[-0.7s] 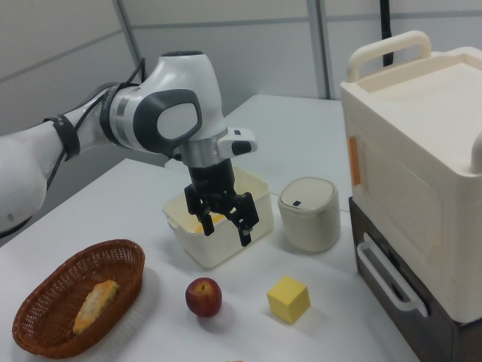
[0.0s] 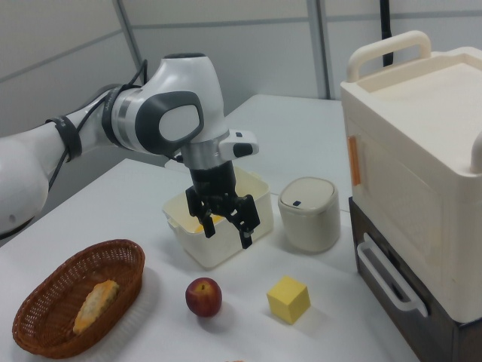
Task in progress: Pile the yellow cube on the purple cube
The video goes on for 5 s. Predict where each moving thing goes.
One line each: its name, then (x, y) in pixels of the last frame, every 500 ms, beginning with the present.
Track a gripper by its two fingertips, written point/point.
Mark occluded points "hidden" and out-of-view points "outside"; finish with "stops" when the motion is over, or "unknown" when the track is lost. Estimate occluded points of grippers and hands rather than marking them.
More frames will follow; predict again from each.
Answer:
yellow cube: (288, 299) (288, 299) (288, 299) (288, 299) (289, 296) (289, 279) (290, 262) hidden hidden hidden hidden
gripper: (247, 247)/(214, 237) (269, 260)/(238, 247) (290, 280)/(260, 266) (294, 297)/(265, 282) (297, 308)/(275, 295) (301, 283)/(283, 274) (298, 267)/(277, 258) (296, 317)/(270, 306) outside outside outside

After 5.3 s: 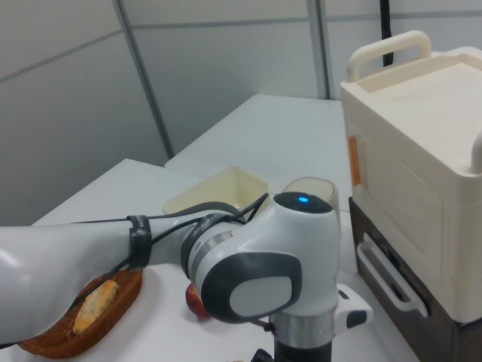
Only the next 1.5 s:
gripper: outside outside (259, 287)/(218, 276) (237, 244)/(199, 237)

